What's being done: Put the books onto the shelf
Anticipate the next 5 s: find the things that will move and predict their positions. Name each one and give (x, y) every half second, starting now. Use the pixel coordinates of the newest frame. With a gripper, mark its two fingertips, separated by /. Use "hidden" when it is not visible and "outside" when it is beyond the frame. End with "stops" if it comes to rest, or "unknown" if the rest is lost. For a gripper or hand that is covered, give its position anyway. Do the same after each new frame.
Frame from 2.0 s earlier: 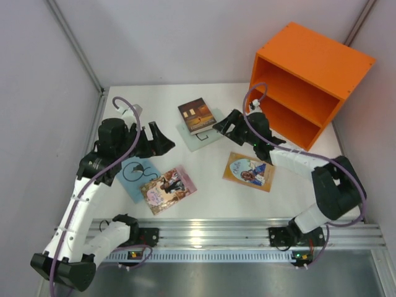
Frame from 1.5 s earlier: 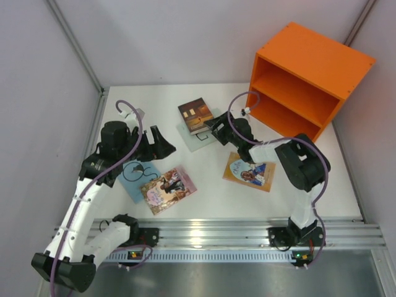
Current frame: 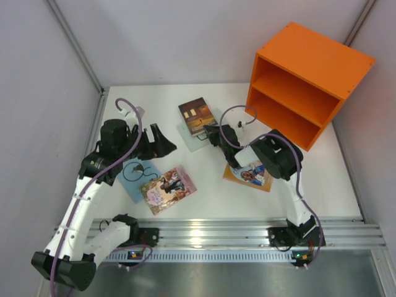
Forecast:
dark brown paperback book: (198, 116) (199, 113) (201, 123) (204, 133) (206, 138) (210, 138) (209, 137) (235, 126) (262, 114) (289, 103) (298, 101)
robot's left gripper: (159, 149)/(175, 146) (162, 141)/(178, 137) (174, 133)/(185, 128) (185, 130)/(186, 129) (191, 133)/(193, 131) (195, 133)/(196, 131) (195, 133)/(196, 131) (187, 128)/(194, 118) (174, 135)/(183, 126) (167, 136)/(177, 127) (167, 136)/(177, 127)
robot's right gripper: (205, 127)/(205, 127) (211, 121)/(211, 122) (222, 135)/(222, 136) (221, 145)/(221, 146) (230, 142)/(245, 141) (200, 164)/(211, 149) (207, 146)/(208, 146) (238, 132)/(238, 132) (274, 108)/(275, 108) (285, 106)/(285, 106) (293, 115)/(296, 110)

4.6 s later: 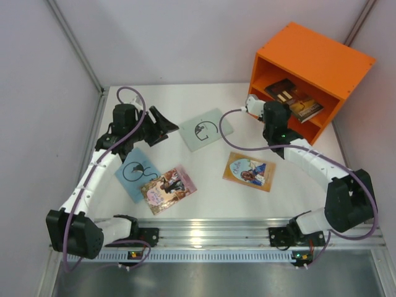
dark brown paperback book: (294, 100) (299, 101) (303, 103) (308, 104) (308, 104) (308, 104) (309, 102) stops
robot's left gripper: (167, 136)/(177, 127) (167, 136)/(177, 127) (167, 135)/(177, 127) (166, 136)/(176, 127) (164, 135)/(174, 128) (160, 135)/(171, 128) stops
robot's right gripper: (287, 106)/(287, 106) (293, 116)/(297, 111) (299, 117)/(301, 114) (308, 115)/(310, 113) (296, 111)/(299, 109) (287, 112)/(290, 109) (292, 113)/(294, 110) (296, 112)/(298, 109) (300, 111)/(302, 109) stops

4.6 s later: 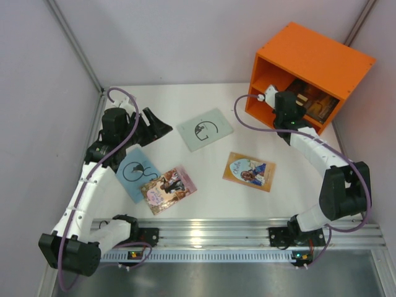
ochre Othello book: (249, 172) (249, 172) (249, 172) (249, 172) (249, 172) (249, 172) (249, 172) (245, 172) (236, 173) (233, 173) (233, 173)
robot's left gripper: (159, 134)/(170, 127) (158, 134)/(170, 127) (157, 134)/(169, 128) (156, 135)/(168, 128) (157, 137)/(169, 133) (181, 163)/(194, 162) (189, 161)/(201, 158) (189, 162)/(201, 159) (187, 162)/(199, 158) (196, 167)/(196, 167) (200, 173)/(200, 173)
robot's right gripper: (301, 110)/(303, 108) (302, 110)/(304, 108) (303, 110)/(305, 108) (297, 109)/(299, 107) (267, 108)/(280, 104) (263, 154)/(285, 159) (260, 169)/(278, 177) (260, 162)/(271, 167) (260, 164)/(260, 164) (253, 160)/(262, 164) (250, 165)/(259, 167)

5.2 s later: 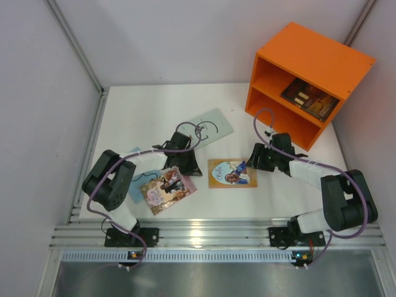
ochre Othello book: (233, 173) (230, 174) (230, 174) (225, 166) (225, 163) (227, 164) (230, 166) (232, 169) (232, 163) (228, 155) (227, 157)
robot's left gripper: (201, 174)/(201, 174) (205, 173)/(205, 173) (205, 172)/(205, 172) (200, 164)/(200, 164) (188, 152)/(199, 149) (196, 174)/(207, 164) (213, 183)/(224, 172) (223, 172)/(224, 172) (225, 159)/(225, 158) (220, 152)/(220, 152) (217, 153)/(219, 151)
robot's right gripper: (246, 165)/(255, 167) (245, 167)/(252, 168) (248, 168)/(251, 169) (247, 164)/(247, 164) (248, 158)/(248, 158) (249, 159)/(249, 159) (251, 164)/(251, 164) (253, 175)/(253, 175) (230, 151)/(241, 148) (219, 177)/(230, 166) (229, 167)/(229, 167)

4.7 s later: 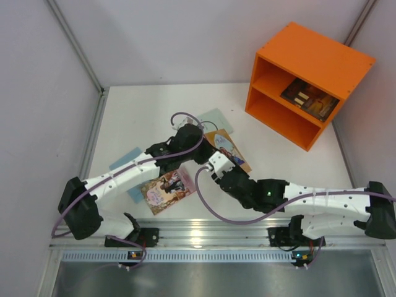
ochre Othello book: (226, 152) (228, 161) (226, 160) (226, 157) (249, 135) (277, 89) (293, 87) (298, 91) (302, 95) (307, 98) (310, 99)
robot's left gripper: (219, 152)/(220, 152) (209, 150)/(216, 144) (210, 145)/(210, 145) (208, 147)/(209, 147) (169, 114)/(178, 102) (159, 134)/(169, 122) (161, 136)/(171, 125) (164, 137)/(173, 126) (163, 138)/(173, 128) stops
robot's right gripper: (224, 173)/(230, 167) (232, 168)/(232, 168) (226, 174)/(230, 169) (219, 161)/(219, 161) (245, 134)/(245, 134) (270, 89)/(270, 89) (286, 85)/(286, 85) (291, 107)/(295, 101) (295, 106)/(298, 102) (303, 106)/(304, 105) (309, 108)/(311, 105)

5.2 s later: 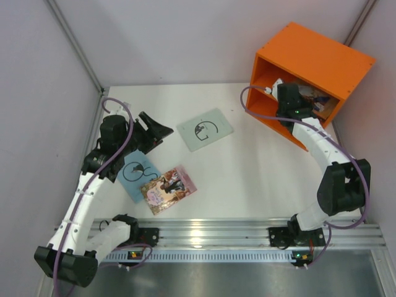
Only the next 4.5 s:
robot's left gripper: (161, 140)/(171, 130) (161, 139)/(171, 130) (161, 139)/(171, 129) (161, 141)/(171, 131) (162, 142)/(171, 132) (162, 142)/(171, 132) (162, 141)/(171, 132) (159, 140)/(169, 131) (157, 157)/(167, 149) (160, 175)/(160, 175)
robot's right gripper: (309, 110)/(313, 106) (308, 111)/(313, 108) (307, 111)/(310, 108) (298, 112)/(302, 109) (301, 109)/(304, 106) (304, 107)/(306, 105) (305, 107)/(307, 105) (282, 105)/(289, 99) (223, 138)/(239, 134) (205, 165)/(216, 163)

